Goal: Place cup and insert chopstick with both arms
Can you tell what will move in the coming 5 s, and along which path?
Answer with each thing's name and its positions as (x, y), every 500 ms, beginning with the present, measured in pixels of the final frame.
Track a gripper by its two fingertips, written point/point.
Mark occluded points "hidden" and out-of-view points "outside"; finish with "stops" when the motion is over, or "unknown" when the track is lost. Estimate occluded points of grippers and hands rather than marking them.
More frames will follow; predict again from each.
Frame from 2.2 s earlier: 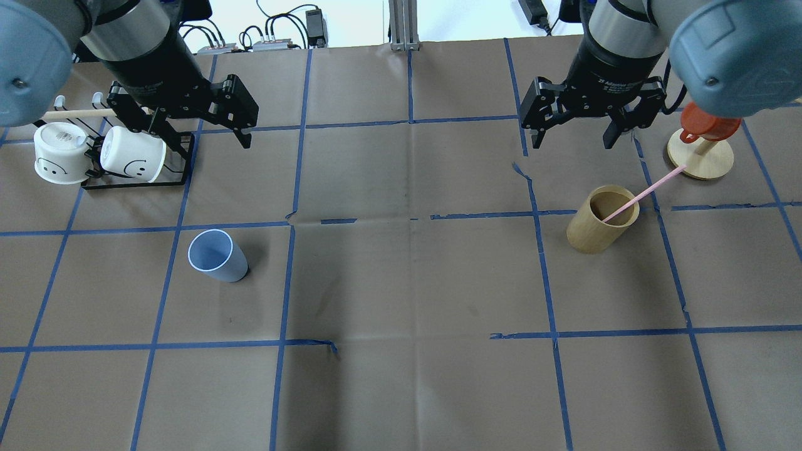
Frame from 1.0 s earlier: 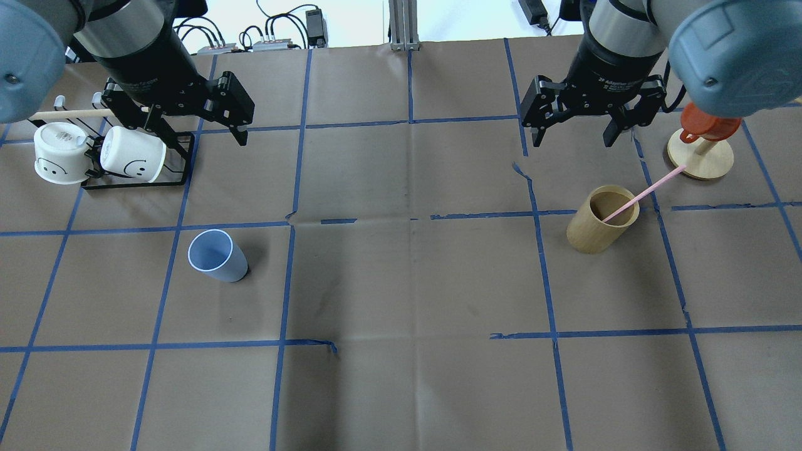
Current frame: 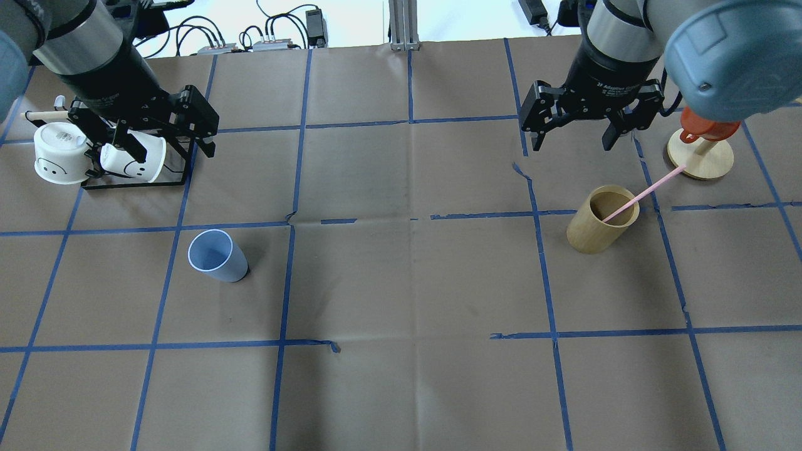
light blue cup: (218, 256) (218, 256) (218, 256) (218, 256) (220, 251) (223, 245) (226, 240) (291, 221) (363, 201) (403, 197) (407, 199)
robot's left gripper: (146, 158)/(209, 152) (124, 189)/(184, 182) (139, 234)/(193, 227) (160, 245)/(207, 239) (172, 255)/(216, 249) (189, 258)/(209, 256) (200, 245)/(202, 245) (263, 214)/(265, 213) (345, 198)/(347, 198) (384, 201)/(386, 200) (381, 207)/(393, 203)
robot's right gripper: (538, 145)/(603, 145) (543, 142)/(604, 132) (589, 141)/(640, 117) (641, 161)/(675, 126) (670, 186)/(682, 142) (669, 201)/(667, 155) (666, 196)/(660, 149) (663, 207)/(653, 160) (663, 207)/(653, 162) (670, 205)/(660, 161) (671, 204)/(662, 168)

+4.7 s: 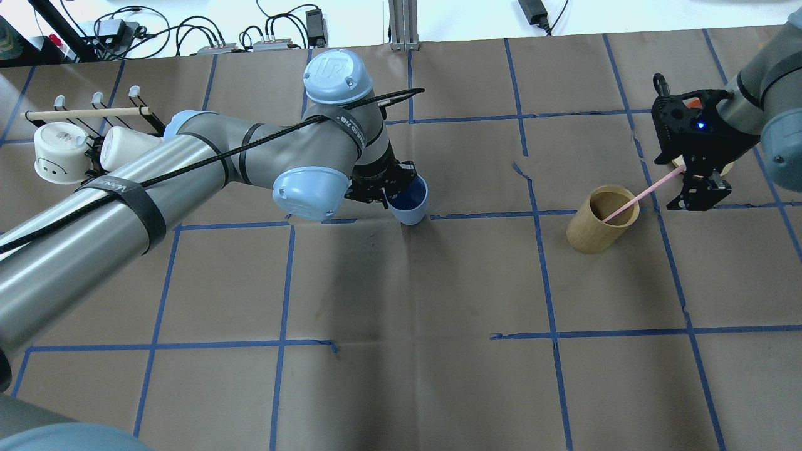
pink chopstick: (637, 199) (637, 199) (635, 201) (630, 202) (626, 202) (628, 194) (631, 182) (650, 153) (667, 119) (600, 109) (495, 130)
robot's left gripper: (386, 203)/(388, 202) (377, 206)/(396, 200) (344, 190)/(393, 178) (261, 163)/(320, 155) (181, 169)/(244, 159) (179, 173)/(244, 165) (183, 166)/(249, 162) stops
robot's right gripper: (672, 206)/(661, 163) (669, 202)/(662, 172) (666, 195)/(663, 178) (669, 187)/(667, 177) (668, 185)/(667, 180) (669, 182)/(668, 178) (679, 164)/(678, 160) (707, 132)/(706, 126) (739, 89)/(737, 84) (664, 81)/(664, 75) (538, 106)/(538, 101)

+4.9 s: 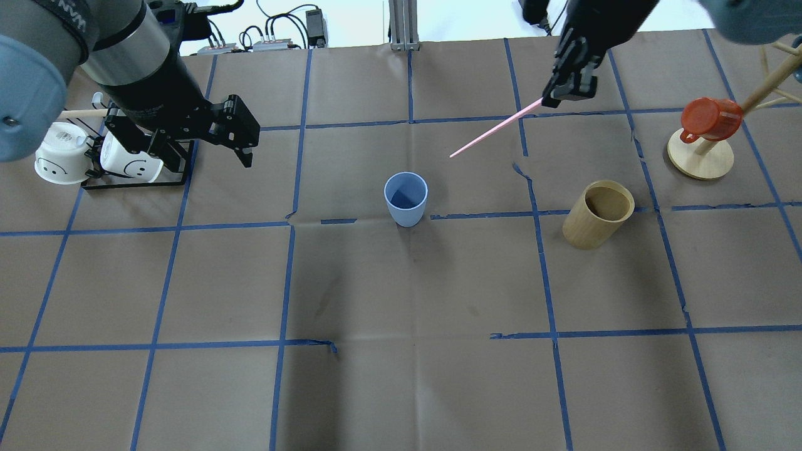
pink chopstick: (499, 128) (469, 143) (440, 157) (434, 166) (430, 175) (428, 185) stops
robot's right gripper: (551, 103)/(552, 97) (481, 126)/(481, 121) (475, 138)/(476, 133) (478, 147)/(479, 142) (468, 155)/(468, 150) (449, 161)/(452, 131) (441, 129)/(457, 81) (458, 112)/(503, 77) (517, 96)/(581, 83) (531, 120)/(597, 116) (534, 129)/(601, 127)

